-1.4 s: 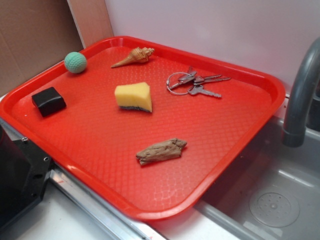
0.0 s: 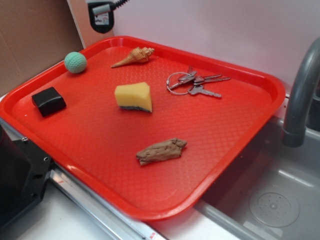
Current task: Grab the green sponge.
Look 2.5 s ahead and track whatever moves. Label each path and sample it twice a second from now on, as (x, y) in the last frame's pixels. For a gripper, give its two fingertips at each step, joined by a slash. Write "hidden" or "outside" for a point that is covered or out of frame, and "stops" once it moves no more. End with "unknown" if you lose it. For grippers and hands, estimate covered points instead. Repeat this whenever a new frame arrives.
yellow sponge with green scouring pad: (134, 97) (134, 97) (134, 97) (136, 97) (137, 97) (117, 76)
robot's right gripper: (108, 10)/(111, 26) (111, 46)/(108, 66) (119, 71)/(123, 91) (136, 87)/(141, 107) (137, 97)/(141, 112) (121, 82)/(126, 92)

